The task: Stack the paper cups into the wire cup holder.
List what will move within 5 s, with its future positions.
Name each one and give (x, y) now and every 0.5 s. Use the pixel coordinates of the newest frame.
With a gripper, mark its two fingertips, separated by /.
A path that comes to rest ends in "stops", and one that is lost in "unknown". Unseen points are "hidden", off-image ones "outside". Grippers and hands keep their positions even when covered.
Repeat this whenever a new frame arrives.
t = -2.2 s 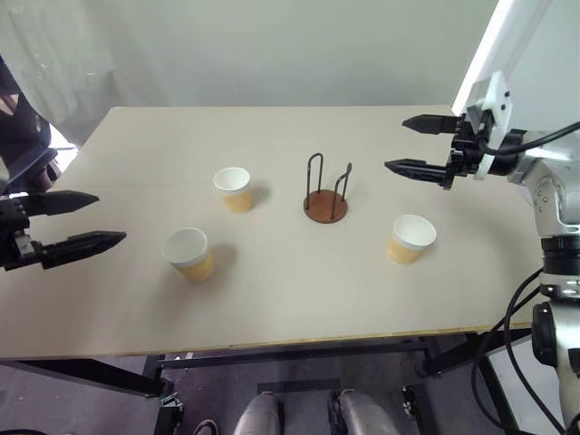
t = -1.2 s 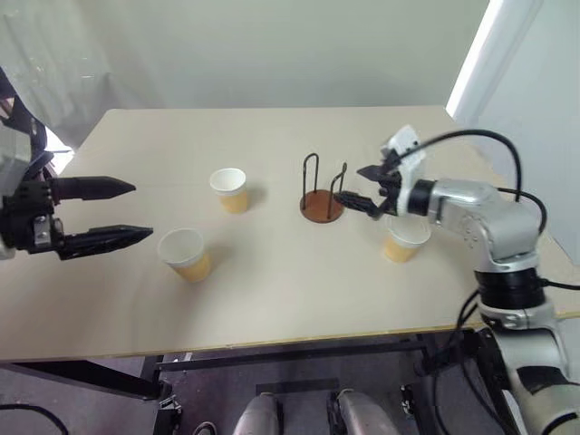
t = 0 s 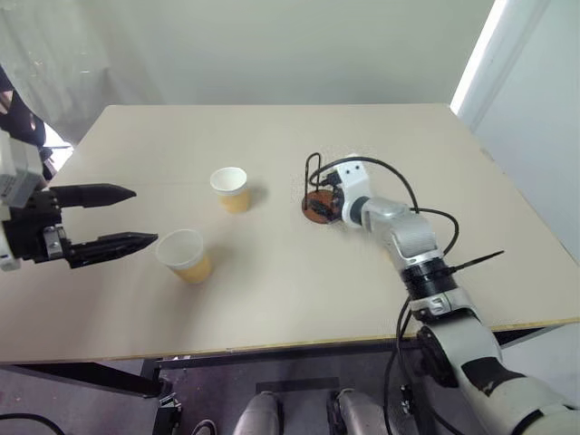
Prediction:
wire cup holder with wooden base: (324, 196) (313, 231) (302, 256) (294, 265) (294, 265) (294, 265) (294, 265) (294, 265) (294, 265) (292, 266) (289, 267)
yellow and white paper cup: (405, 240) (408, 239) (407, 239) (407, 238) (407, 239) (407, 238) (407, 237) (406, 236) (406, 236) (357, 224) (307, 212)
left gripper: (137, 194)/(159, 237) (137, 193)/(159, 235) (141, 191)/(161, 233) (146, 190)/(165, 231) (144, 183)/(163, 225) (149, 154)/(165, 206) (158, 178)/(173, 227) (168, 201)/(182, 249) (174, 219)/(188, 266) (173, 234)/(186, 280) (172, 248)/(183, 294)
right gripper: (330, 185)/(309, 203) (314, 228)/(308, 234) (304, 254)/(302, 259) (297, 261)/(295, 272) (317, 246)/(315, 280) (404, 208)/(406, 251) (404, 219)/(404, 250) (404, 231)/(403, 250) (404, 239)/(401, 249) (359, 229)/(356, 240) (314, 218)/(310, 230)

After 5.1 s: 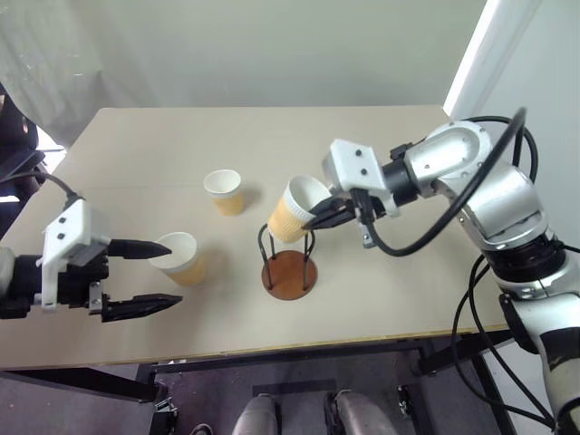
wire cup holder with wooden base: (289, 267) (289, 268) (289, 269) (290, 269) (290, 270) (291, 270) (295, 269) (298, 268) (301, 269) (307, 270) (309, 270)
yellow and white paper cup: (297, 209) (296, 227) (293, 245) (291, 260) (291, 261) (291, 261) (296, 260) (299, 259) (302, 260) (309, 261) (311, 261)
yellow and white paper cup: (179, 258) (177, 258) (176, 258) (176, 258) (175, 260) (172, 259) (181, 235) (226, 190) (291, 182) (299, 206) (305, 218)
yellow and white paper cup: (224, 192) (223, 192) (223, 193) (223, 193) (221, 193) (222, 192) (228, 191) (233, 191) (236, 192) hidden (245, 190)
left gripper: (172, 251)/(183, 297) (169, 245)/(181, 292) (165, 237)/(179, 285) (153, 225)/(169, 272) (159, 229)/(171, 272) (172, 246)/(185, 291) (184, 236)/(198, 266) (233, 205)/(244, 219) (292, 203)/(302, 217) (303, 224)/(303, 239) (308, 236)/(305, 250)
right gripper: (305, 216)/(301, 228) (300, 221)/(301, 242) (294, 225)/(300, 254) (295, 207)/(305, 244) (335, 132)/(342, 179) (361, 128)/(366, 175) (403, 151)/(405, 192) (451, 170)/(446, 210) (468, 179)/(457, 226) (468, 184)/(454, 230) (470, 191)/(453, 237)

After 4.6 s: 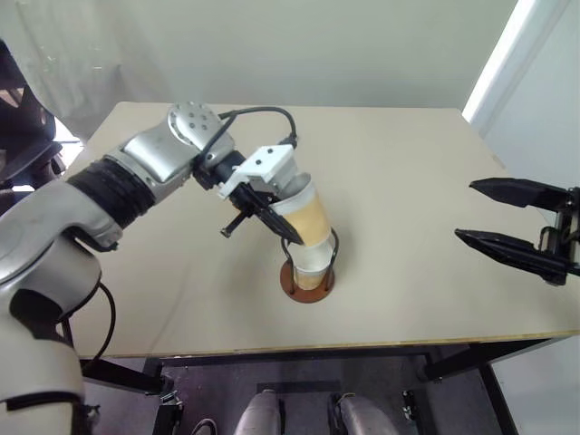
wire cup holder with wooden base: (308, 270) (309, 270) (312, 270) (312, 270) (313, 270) (315, 271) (317, 271) (319, 270) stops
yellow and white paper cup: (310, 261) (311, 261) (313, 261) (313, 261) (314, 262) (316, 263) (319, 263) (321, 262) stops
yellow and white paper cup: (301, 210) (305, 219) (305, 221) (311, 245) (315, 255) (317, 257) (319, 257) (322, 256) stops
yellow and white paper cup: hidden (245, 190) hidden (246, 190) (246, 190) (248, 190) (248, 191) (245, 190) (258, 150) (304, 140) (326, 215)
left gripper: (305, 228)/(304, 244) (309, 237)/(305, 252) (309, 238)/(304, 253) (317, 229)/(294, 257) (308, 201)/(290, 237) (271, 187)/(271, 219) (249, 182)/(259, 211) (251, 191)/(259, 206) (265, 156)/(272, 165) (304, 148)/(309, 160) (324, 216)/(324, 233)
right gripper: (469, 185)/(454, 231) (470, 192)/(453, 238) (469, 194)/(450, 239) (472, 191)/(452, 236) (473, 187)/(453, 231) (469, 183)/(451, 227) (465, 181)/(449, 226) (463, 183)/(447, 228) (467, 197)/(454, 243) (481, 205)/(466, 251) (487, 212)/(468, 259)

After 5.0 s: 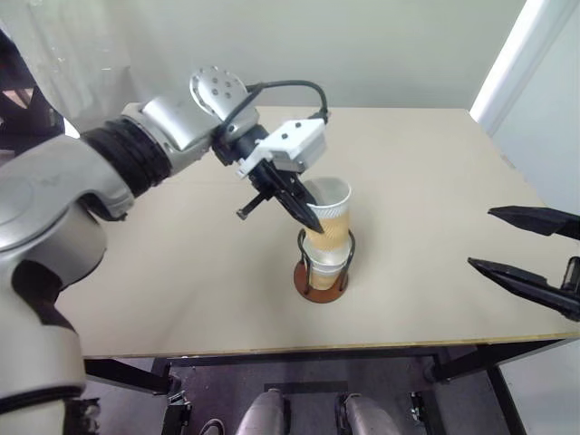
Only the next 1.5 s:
yellow and white paper cup: (326, 215) (327, 230) (328, 245) (328, 251)
left gripper: (324, 216)/(324, 233) (332, 220)/(321, 242) (340, 224)/(317, 252) (352, 217)/(327, 247)

